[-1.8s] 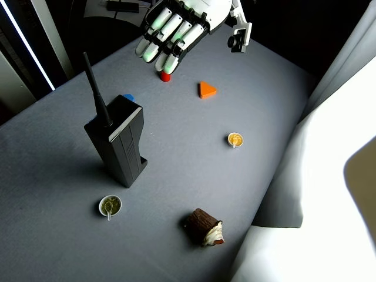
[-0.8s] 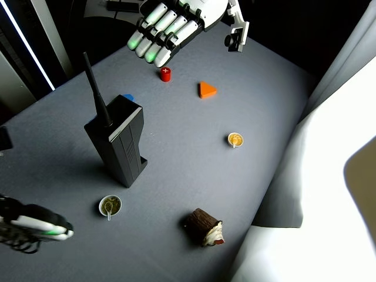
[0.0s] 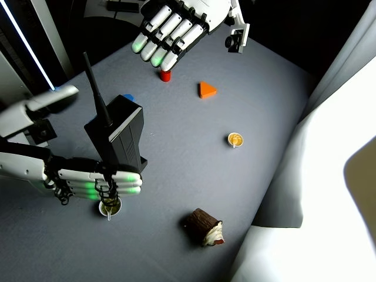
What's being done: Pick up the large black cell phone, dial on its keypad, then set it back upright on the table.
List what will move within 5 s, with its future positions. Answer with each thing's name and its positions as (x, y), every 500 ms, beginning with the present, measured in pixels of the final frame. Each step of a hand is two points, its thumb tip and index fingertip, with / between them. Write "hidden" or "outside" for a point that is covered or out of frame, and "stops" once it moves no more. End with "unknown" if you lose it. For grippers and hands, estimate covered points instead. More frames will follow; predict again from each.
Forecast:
large black cell phone: (119, 136) (119, 136) (120, 134) (117, 126) (108, 111) (103, 111) (97, 110) (101, 105) (107, 98) stops
left robot hand: (77, 92)/(139, 175) (103, 111)/(148, 181) (110, 111)/(146, 149) (105, 105)/(141, 120) (86, 92)/(132, 99) (75, 93)/(125, 98) (64, 93)/(118, 96) (68, 88)/(122, 88) (76, 81)/(129, 78) stops
right robot hand: (143, 15)/(135, 51) (142, 15)/(136, 54) (144, 21)/(144, 62) (146, 25)/(151, 66) (150, 25)/(155, 65) (163, 29)/(155, 66) (177, 33)/(155, 67) (175, 39)/(147, 75) (170, 45)/(137, 84) (169, 51)/(137, 92) (168, 56)/(137, 100)

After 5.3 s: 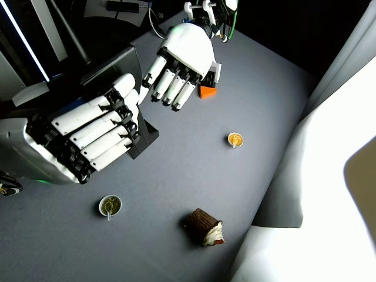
large black cell phone: (107, 97) (108, 98) (107, 109) (109, 113) (114, 108) (116, 98) (116, 98) (113, 109) (109, 127) (109, 132) (109, 131)
left robot hand: (76, 79)/(129, 76) (77, 80)/(130, 76) (73, 91)/(128, 91) (77, 96)/(132, 99) (82, 92)/(137, 94) (86, 80)/(140, 79) (86, 79)/(141, 79) (83, 92)/(139, 95) (79, 113)/(135, 120) (81, 116)/(135, 126) (80, 115)/(133, 125)
right robot hand: (167, 60)/(137, 105) (198, 59)/(188, 104) (193, 58)/(180, 104) (178, 61)/(155, 107) (166, 61)/(138, 102) (177, 58)/(154, 101) (193, 42)/(171, 87) (184, 35)/(173, 87) (172, 33)/(185, 98) (171, 43)/(184, 105) (162, 38)/(178, 105)

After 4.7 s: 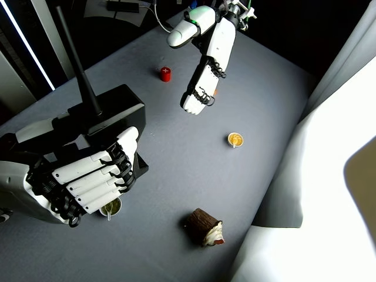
large black cell phone: (109, 133) (109, 130) (108, 131) (108, 132) (108, 135) (106, 139) (104, 139) (103, 139) (103, 143) (104, 146) (102, 146)
left robot hand: (80, 116)/(134, 127) (81, 113)/(133, 123) (79, 115)/(130, 125) (80, 117)/(130, 127) (81, 120)/(130, 131) (80, 123)/(128, 136) (78, 123)/(125, 136) (77, 122)/(124, 136) (78, 127)/(124, 141) (78, 129)/(125, 143) (76, 130)/(122, 143)
right robot hand: (169, 43)/(183, 106) (158, 35)/(175, 103) (152, 33)/(168, 102) (148, 31)/(165, 101) stops

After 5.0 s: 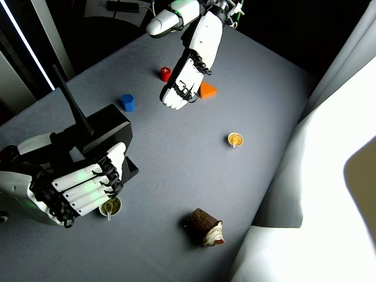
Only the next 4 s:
left robot hand: (76, 130)/(122, 143) (73, 129)/(119, 142) (73, 128)/(119, 140) (71, 127)/(125, 147) (69, 115)/(129, 168) (36, 96)/(121, 182) (6, 98)/(99, 195) (0, 103)/(50, 170) (0, 106)/(16, 149)

